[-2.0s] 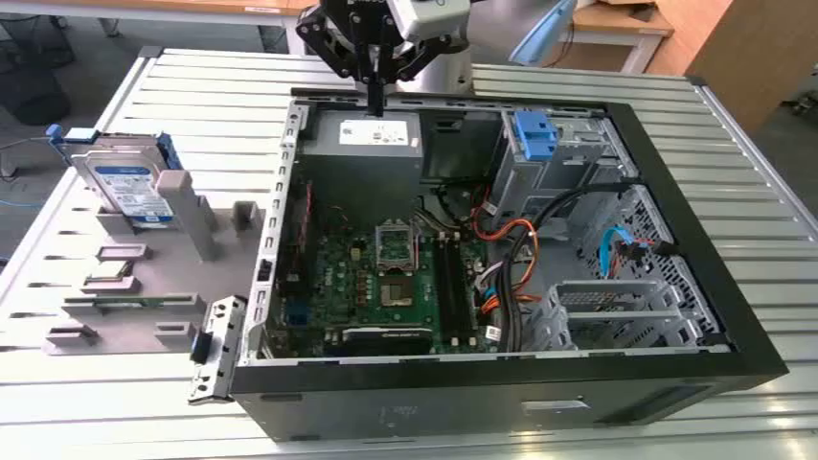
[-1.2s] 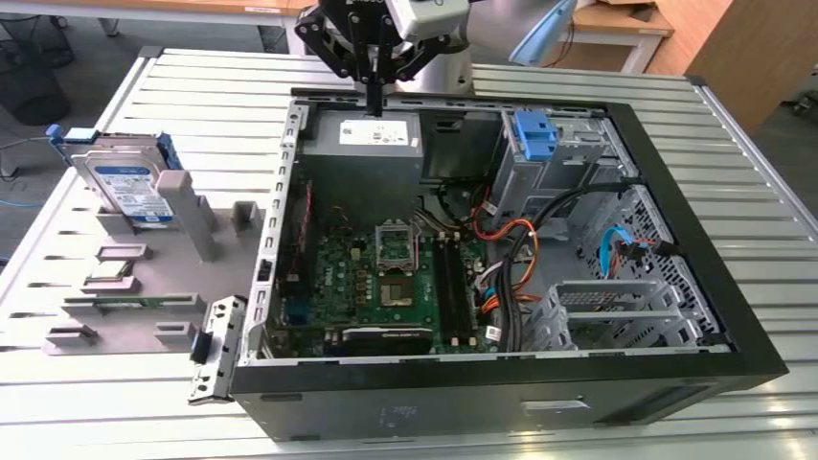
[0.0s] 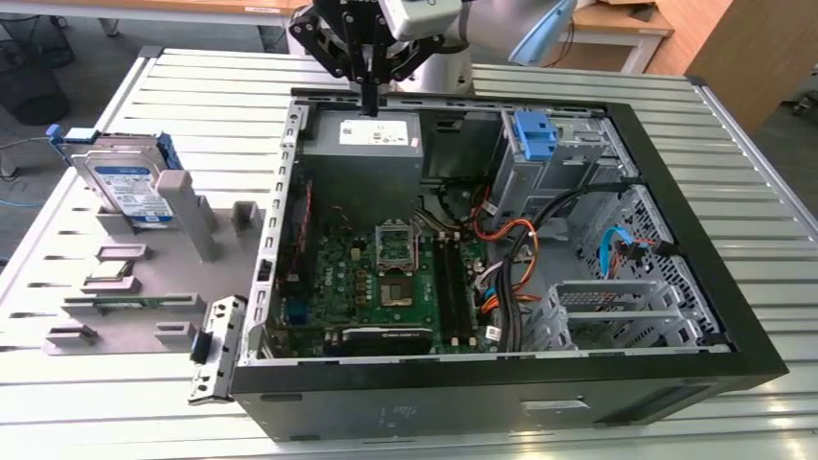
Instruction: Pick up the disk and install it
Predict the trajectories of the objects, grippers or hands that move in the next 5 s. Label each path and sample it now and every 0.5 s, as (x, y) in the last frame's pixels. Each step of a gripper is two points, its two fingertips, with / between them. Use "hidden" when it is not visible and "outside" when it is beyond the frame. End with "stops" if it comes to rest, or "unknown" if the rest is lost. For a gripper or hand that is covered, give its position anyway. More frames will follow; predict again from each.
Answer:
gripper: (372, 111)/(371, 111) (369, 111)/(368, 111) (368, 111)/(368, 111) (367, 111)/(367, 111) (363, 111)/(363, 111) (360, 111)/(359, 111) (359, 111)/(358, 111) (355, 111)/(355, 111) (351, 111)/(351, 111) (346, 111)/(346, 111) (341, 111)/(340, 111)

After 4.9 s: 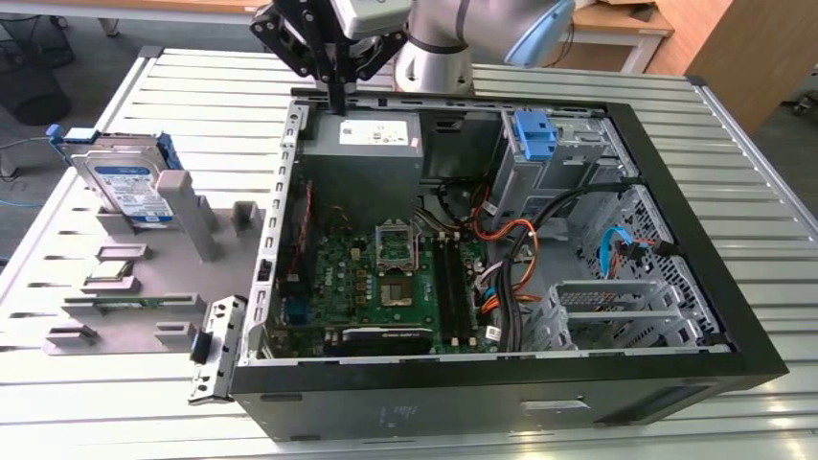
gripper: (342, 111)/(341, 111) (336, 111)/(336, 111) (331, 110)/(330, 110) (325, 110)/(325, 110) (320, 110)/(319, 110) (314, 110)/(313, 110) (309, 110)/(308, 110) (304, 110)/(303, 110) (297, 110)/(296, 110) (290, 109)/(289, 109) (283, 109)/(283, 109)

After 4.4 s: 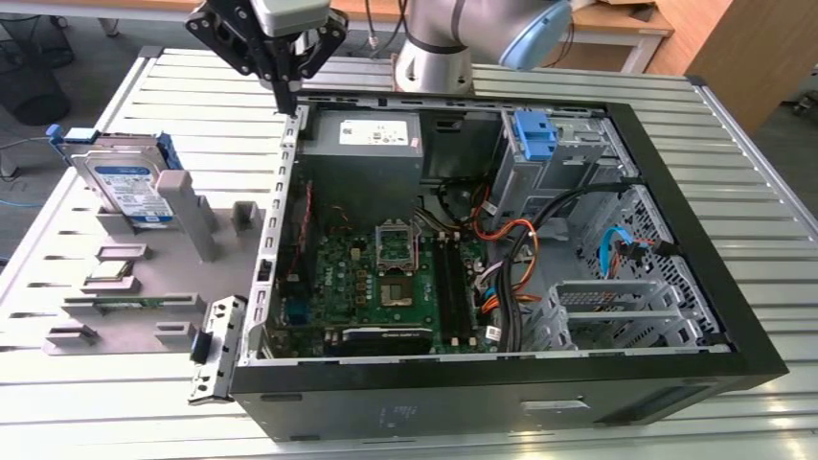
gripper: (291, 109)/(291, 109) (285, 109)/(284, 109) (278, 109)/(277, 109) (271, 109)/(270, 109) (263, 109)/(263, 109) (258, 109)/(257, 109) (252, 108)/(251, 108) (245, 108)/(244, 108) (238, 108)/(238, 108) (231, 108)/(231, 108) (222, 108)/(222, 108)

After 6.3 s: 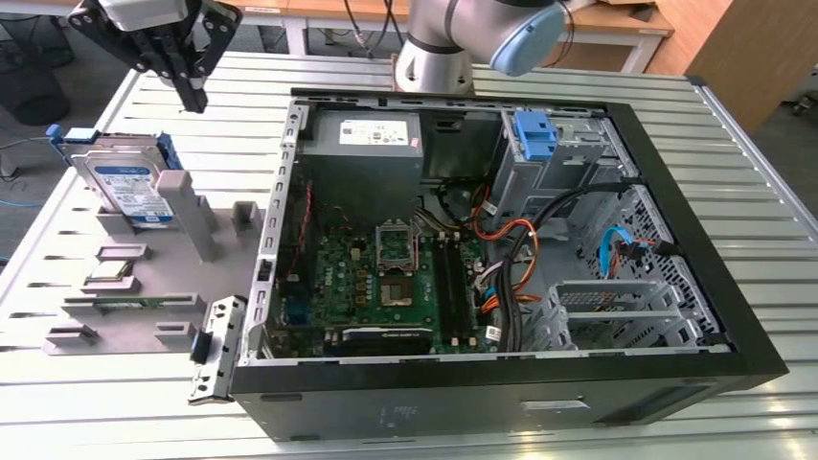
gripper: (200, 108)/(200, 108) (190, 108)/(190, 108) (185, 108)/(184, 108) (184, 108)/(184, 108) (182, 109)/(181, 109) (182, 109)/(181, 109) (177, 109)/(177, 109) (171, 110)/(170, 110) (164, 110)/(163, 110) (156, 111)/(155, 111) (146, 112)/(145, 112)

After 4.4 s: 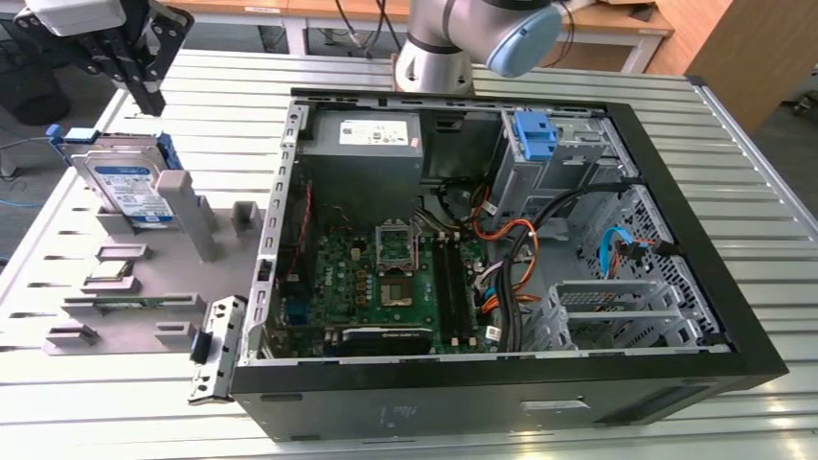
gripper: (158, 111)/(157, 111) (148, 112)/(147, 112) (139, 113)/(139, 113) (130, 114)/(129, 114) (123, 116)/(122, 116) (119, 118)/(118, 118) (116, 119)/(116, 119) stops

